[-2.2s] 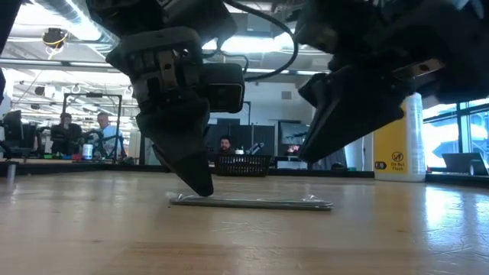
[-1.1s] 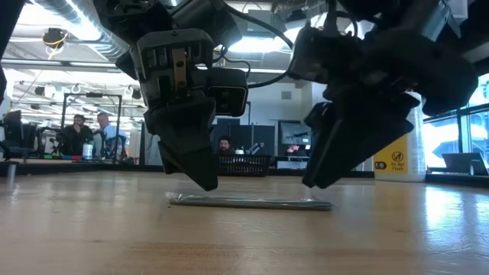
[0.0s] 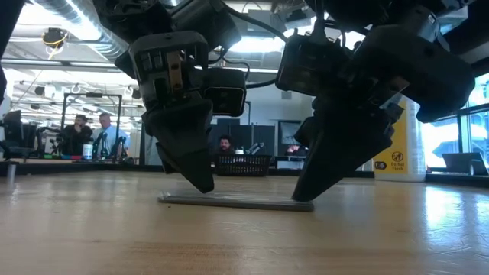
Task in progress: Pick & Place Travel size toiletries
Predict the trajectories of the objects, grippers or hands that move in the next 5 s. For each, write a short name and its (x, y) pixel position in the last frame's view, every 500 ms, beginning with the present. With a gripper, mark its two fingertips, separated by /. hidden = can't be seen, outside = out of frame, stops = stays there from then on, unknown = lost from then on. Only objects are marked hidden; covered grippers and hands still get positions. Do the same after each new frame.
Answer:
black comb in clear wrapper: (236, 202) (276, 200) (282, 202) (289, 204) (290, 205) (287, 203) (286, 203) (289, 200) stops
robot's left gripper: (209, 187)/(209, 187) (192, 178)/(185, 160) (204, 143)/(194, 109) (229, 134)/(221, 102) (221, 132)/(210, 97) (220, 132)/(210, 98) (221, 132)/(211, 99) (225, 134)/(223, 103) (221, 162)/(220, 133) (229, 180)/(228, 150) (242, 176)/(239, 143)
robot's right gripper: (313, 217)/(313, 217) (338, 193)/(338, 193) (338, 126)/(338, 126) (342, 127)/(339, 129) (354, 177)/(337, 181) (349, 201)/(339, 200) (347, 201)/(346, 201) (352, 192)/(352, 192) (348, 184)/(348, 184) stops

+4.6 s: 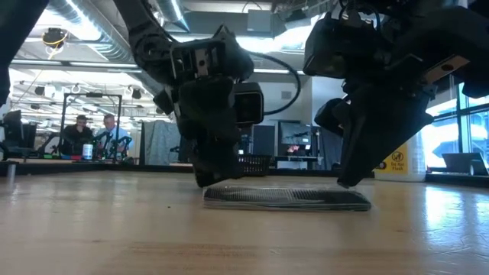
black comb in clear wrapper: (287, 199) (289, 199) (289, 199) (290, 199) (289, 199) (285, 199) (282, 197) (281, 197) (280, 195) (259, 199) (232, 201)
robot's left gripper: (234, 181)/(233, 150) (242, 176)/(239, 143) (243, 184)/(241, 152) (241, 205)/(242, 177) (228, 201)/(228, 171) (220, 211)/(224, 180) (204, 223)/(207, 191) (204, 219)/(206, 201) (205, 211)/(205, 211) (206, 203)/(206, 203) (176, 187)/(176, 187)
robot's right gripper: (346, 182)/(346, 182) (348, 182)/(348, 182) (348, 182)/(348, 182) (350, 182)/(350, 183) (350, 182)/(350, 182) (344, 180)/(344, 180) (341, 179)/(341, 179) (340, 178)/(340, 178) (340, 178)/(340, 178) (359, 146)/(345, 150) (378, 163)/(364, 160)

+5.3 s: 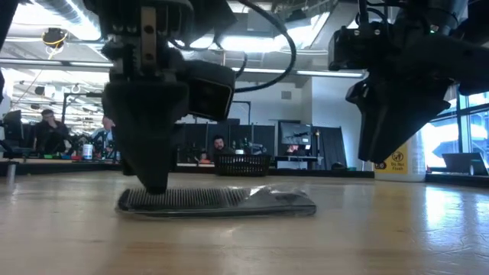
black comb in clear wrapper: (216, 202) (196, 144) (134, 120) (53, 87) (4, 103) hidden hidden hidden hidden hidden hidden
robot's left gripper: (159, 190)/(159, 190) (154, 121)/(154, 121) (107, 92)/(107, 91) (20, 51)/(20, 51) outside outside outside outside outside outside outside
robot's right gripper: (374, 162)/(363, 159) (372, 161)/(363, 159) (364, 161)/(355, 158) (332, 160)/(329, 158) (300, 155)/(299, 154) (282, 146)/(281, 146) (282, 146)/(282, 146) (281, 145)/(281, 146) (270, 129)/(270, 130) (269, 116)/(268, 116) (267, 114)/(267, 114)

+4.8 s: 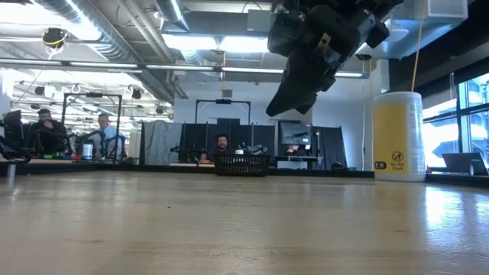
robot's left gripper: outside outside outside outside outside outside outside outside outside (104, 5)/(104, 4) (103, 34)/(103, 34)
robot's right gripper: (269, 113)/(269, 114) (262, 110)/(262, 110) (260, 110)/(260, 110) (260, 110)/(260, 110) (260, 110)/(260, 110) (260, 110)/(260, 110) (260, 110)/(260, 110) (257, 104)/(257, 104) (264, 49)/(264, 49) (328, 61)/(328, 61) (366, 74)/(366, 74)

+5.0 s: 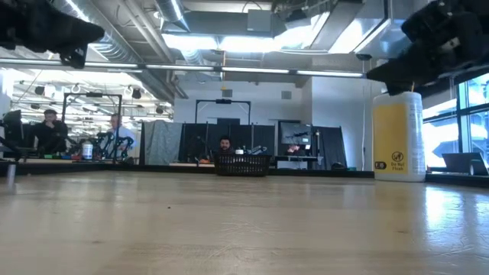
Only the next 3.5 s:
robot's left gripper: (103, 34)/(103, 34) (102, 60)/(102, 60) (105, 63)/(105, 63) stops
robot's right gripper: (366, 74)/(366, 74) (378, 89)/(378, 89) (380, 112)/(380, 112) (379, 112)/(378, 114) stops

